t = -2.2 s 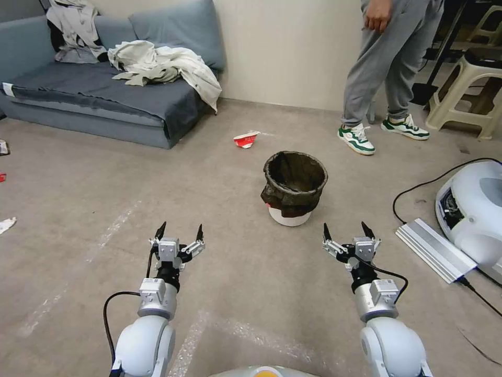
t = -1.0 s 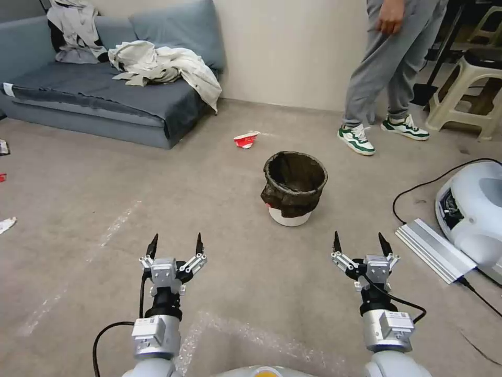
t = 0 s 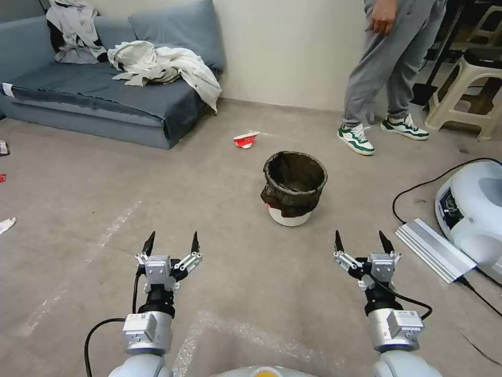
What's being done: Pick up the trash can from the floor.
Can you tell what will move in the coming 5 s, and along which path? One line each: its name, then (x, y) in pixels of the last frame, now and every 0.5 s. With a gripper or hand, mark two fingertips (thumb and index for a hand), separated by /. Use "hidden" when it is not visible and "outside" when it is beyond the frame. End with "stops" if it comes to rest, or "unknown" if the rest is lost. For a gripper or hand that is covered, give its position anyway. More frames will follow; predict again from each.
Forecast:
trash can with black liner: (293, 188) (292, 188) (265, 187) (243, 186) (243, 187) (243, 195) (242, 207) (243, 224) (243, 242) stops
person's hand: (395, 22)/(387, 35) (395, 20)/(387, 33) (347, 20)/(341, 33) (309, 20)/(305, 32) (310, 20)/(306, 33) (313, 23)/(309, 35) (318, 27)/(314, 39) (342, 24)/(337, 37) (367, 21)/(360, 34) (379, 19)/(371, 33) (380, 18)/(372, 32)
robot's left gripper: (156, 233)/(198, 232) (158, 233)/(200, 234) (158, 232)/(200, 233) (159, 232)/(201, 232) (159, 229)/(201, 229) (160, 226)/(201, 226) (160, 225)/(201, 226) (161, 222)/(202, 222) (164, 216)/(205, 217) (180, 203)/(216, 207) (200, 204)/(233, 210)

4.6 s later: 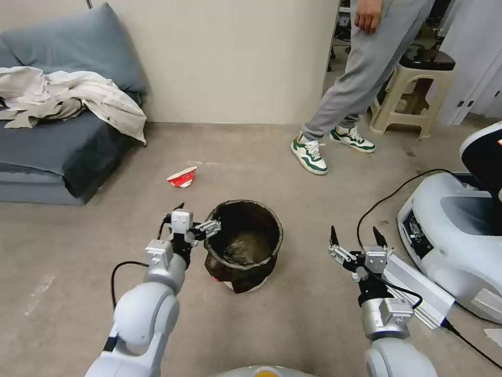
trash can with black liner: (243, 245) (243, 245) (243, 245) (243, 245) (243, 245) (243, 245) (241, 247) (240, 249) (242, 248) (238, 237) (245, 227)
robot's left gripper: (184, 204)/(220, 207) (203, 205)/(235, 210) (192, 215)/(223, 218) (191, 228)/(221, 231) (194, 232)/(224, 236) (197, 231)/(227, 235) (199, 229)/(225, 233) (207, 232)/(217, 233) (206, 231)/(209, 231) (206, 217)/(207, 217) (207, 209)/(208, 209)

